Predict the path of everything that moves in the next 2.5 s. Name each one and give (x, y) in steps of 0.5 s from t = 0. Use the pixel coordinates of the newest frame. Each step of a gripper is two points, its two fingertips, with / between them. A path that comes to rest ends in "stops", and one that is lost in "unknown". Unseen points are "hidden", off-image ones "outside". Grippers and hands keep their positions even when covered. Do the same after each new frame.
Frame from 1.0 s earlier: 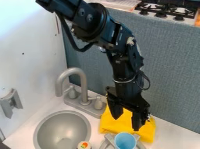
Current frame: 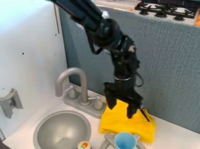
yellow cloth: (127, 119) (127, 119) (127, 119) (133, 121) (155, 130) (170, 137)
black robot gripper: (111, 109)/(129, 118) (106, 111)/(123, 119) (106, 117)/(123, 124) (117, 121)/(134, 127) (152, 133)/(169, 142) (172, 143)/(191, 148)

